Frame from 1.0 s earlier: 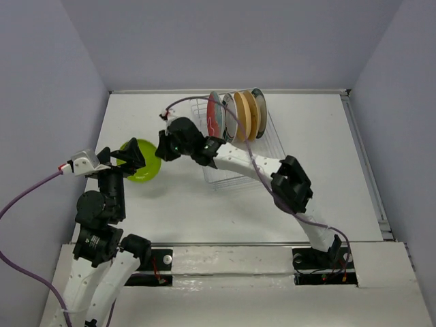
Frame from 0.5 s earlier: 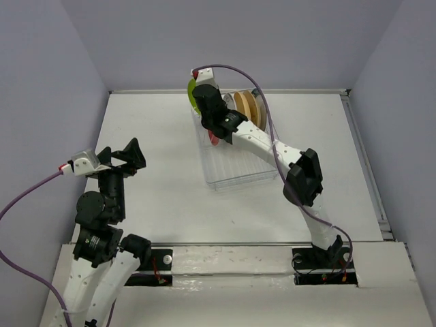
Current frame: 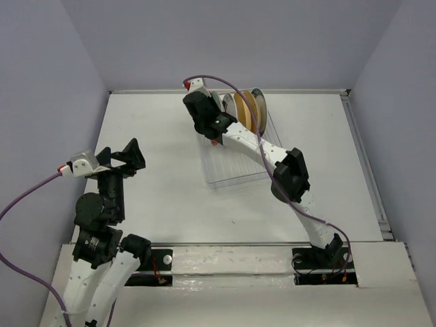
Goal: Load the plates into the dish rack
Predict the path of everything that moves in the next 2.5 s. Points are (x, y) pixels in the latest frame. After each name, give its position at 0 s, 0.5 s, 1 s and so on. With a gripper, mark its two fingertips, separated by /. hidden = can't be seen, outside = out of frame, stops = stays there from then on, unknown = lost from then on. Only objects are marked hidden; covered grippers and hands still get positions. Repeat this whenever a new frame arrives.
robot's left gripper: (108, 146)/(134, 138) (109, 145)/(135, 138) (111, 145)/(136, 137) (113, 144)/(139, 136) (124, 140)/(150, 135) (128, 138)/(155, 137)
robot's right gripper: (217, 106)/(217, 106) (211, 116)/(212, 116) (203, 126)/(213, 122) (226, 113)/(251, 108) (284, 113)/(313, 117) (303, 110)/(333, 118)

